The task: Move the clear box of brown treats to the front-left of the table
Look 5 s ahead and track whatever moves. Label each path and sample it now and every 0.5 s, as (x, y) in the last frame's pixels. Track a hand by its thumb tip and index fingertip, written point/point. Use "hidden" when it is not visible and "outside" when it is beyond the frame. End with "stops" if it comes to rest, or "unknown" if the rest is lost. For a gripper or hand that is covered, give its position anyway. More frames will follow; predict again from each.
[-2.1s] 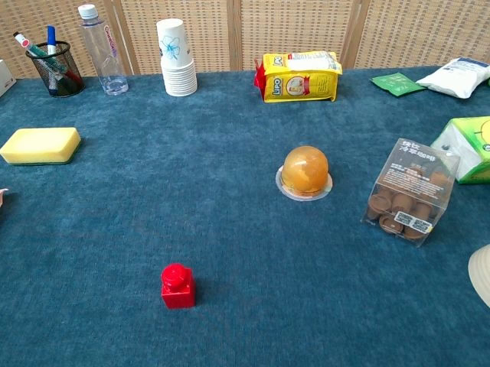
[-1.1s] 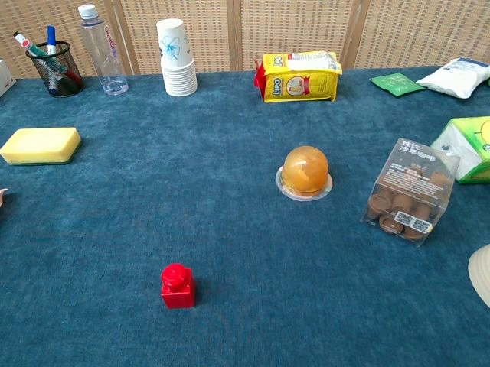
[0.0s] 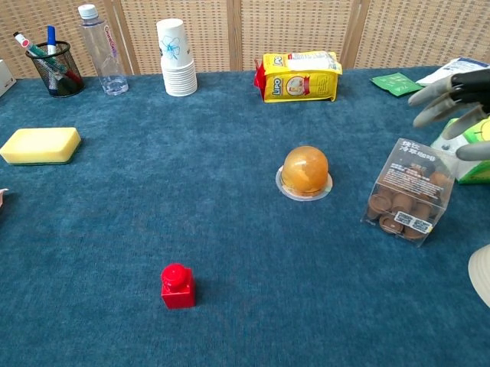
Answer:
clear box of brown treats: (411, 192) (411, 192) (411, 192) (410, 194) (409, 212) (405, 229) (401, 239) (401, 239) (401, 239) (396, 240) (370, 243)
right robot hand: (457, 154)/(409, 102) (444, 152)/(403, 106) (446, 155)/(408, 111) (446, 166)/(408, 124) (432, 184)/(390, 139) (413, 200)/(366, 149) (421, 186)/(373, 124) (464, 167)/(409, 91) (463, 190)/(400, 110) (441, 209)/(369, 132) (401, 211)/(329, 137)

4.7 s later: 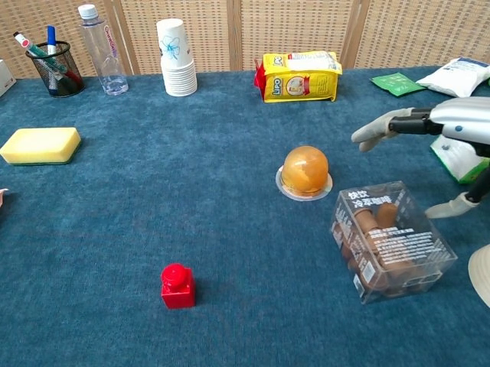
clear box of brown treats: (390, 242) (357, 244) (347, 246) (340, 248) (340, 248) (340, 248) (339, 249) (334, 249) (331, 248) (318, 245) (291, 237)
right robot hand: (426, 214)/(352, 138) (385, 209)/(314, 137) (405, 202)/(331, 125) (428, 203)/(349, 121) (455, 237)/(366, 147) (433, 256)/(342, 162) (406, 265)/(313, 169) (388, 260)/(294, 166) (412, 256)/(316, 165) (377, 255)/(284, 166) (335, 245)/(246, 158)

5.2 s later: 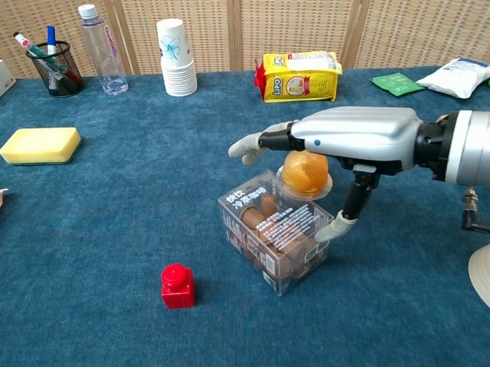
clear box of brown treats: (276, 232) (256, 225) (242, 220) (244, 221) (244, 222) (244, 222) (244, 222) (244, 222) (244, 222) (244, 222) (238, 219)
left robot hand: outside outside outside outside outside outside (24, 174)/(99, 117) (147, 239)/(243, 177) (195, 272)/(293, 232) (207, 268)/(286, 244) (201, 261)/(262, 241)
right robot hand: (315, 238)/(230, 152) (288, 233)/(204, 148) (264, 230)/(181, 144) (302, 223)/(216, 137) (403, 172)/(329, 83) (457, 79)/(421, 0) outside outside outside outside outside

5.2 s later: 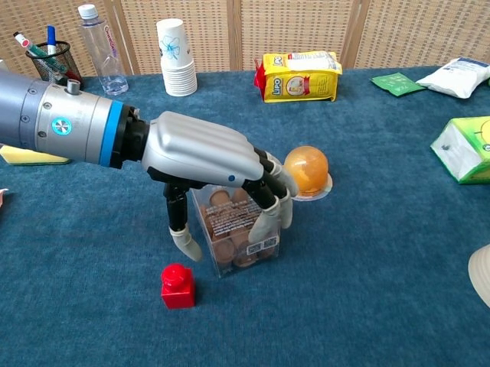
clear box of brown treats: (235, 218) (206, 211) (177, 210) (148, 215) (122, 219) (122, 219) (104, 221) (79, 224) (79, 224) (76, 229) (59, 263)
left robot hand: (199, 258)/(252, 240) (163, 252)/(218, 233) (117, 250)/(175, 227) (59, 240)/(120, 210) (16, 221)/(83, 184) (69, 235)/(139, 199) (60, 248)/(130, 214) (30, 234)/(105, 186) (26, 216)/(106, 154) (23, 236)/(109, 176) (6, 268)/(102, 209)

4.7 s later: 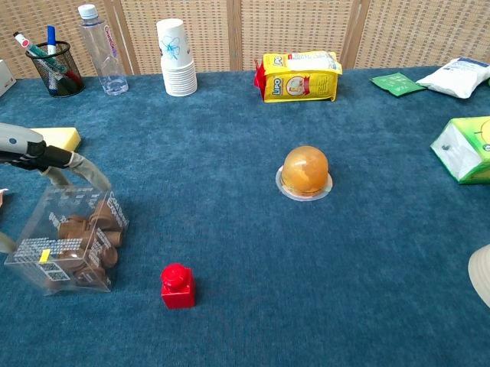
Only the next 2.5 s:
clear box of brown treats: (70, 240) (52, 278) (46, 295) stops
left robot hand: (15, 248)/(108, 189) (0, 281)/(97, 222) (0, 291)/(87, 235) (0, 210)/(73, 154) outside outside

